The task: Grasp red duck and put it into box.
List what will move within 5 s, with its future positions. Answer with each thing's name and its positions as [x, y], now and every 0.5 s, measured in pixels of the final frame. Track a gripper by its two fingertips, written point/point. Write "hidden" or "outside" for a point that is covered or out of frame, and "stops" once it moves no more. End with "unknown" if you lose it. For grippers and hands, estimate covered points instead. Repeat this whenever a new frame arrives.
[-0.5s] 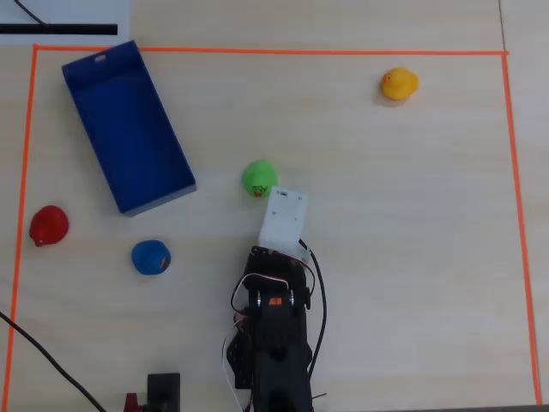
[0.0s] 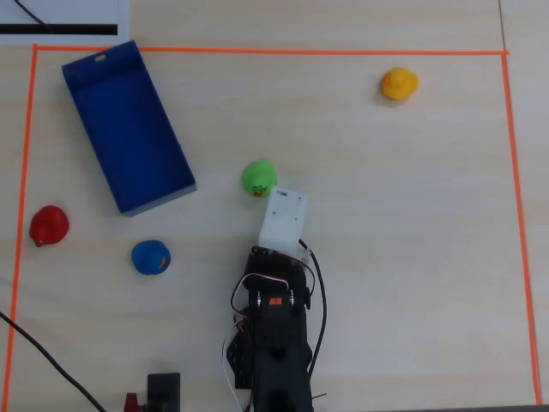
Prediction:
gripper: [272, 254]/[272, 254] [272, 254]/[272, 254] [276, 254]/[275, 254] [270, 254]/[270, 254] [271, 220]/[243, 212] [163, 221]/[109, 218] [71, 224]/[12, 228] [65, 228]/[11, 233] [58, 229]/[5, 233] [57, 228]/[9, 231] [53, 228]/[42, 229]

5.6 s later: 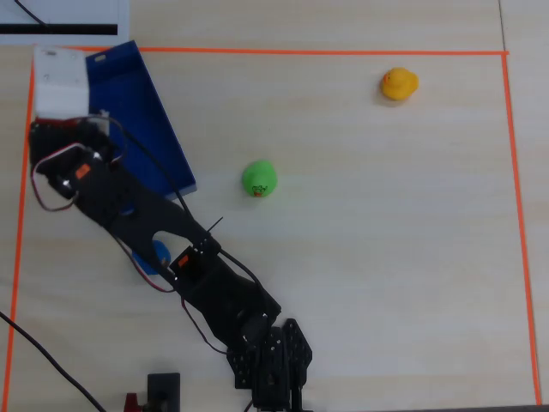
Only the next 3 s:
red rubber duck: [57, 137] [131, 84] hidden [132, 119] stops
gripper: [57, 130]/[47, 129] [132, 80]/[124, 78] [142, 112]/[117, 106] [185, 91]/[185, 91] [249, 201]/[249, 201] [259, 238]/[259, 238] [262, 254]/[262, 254]

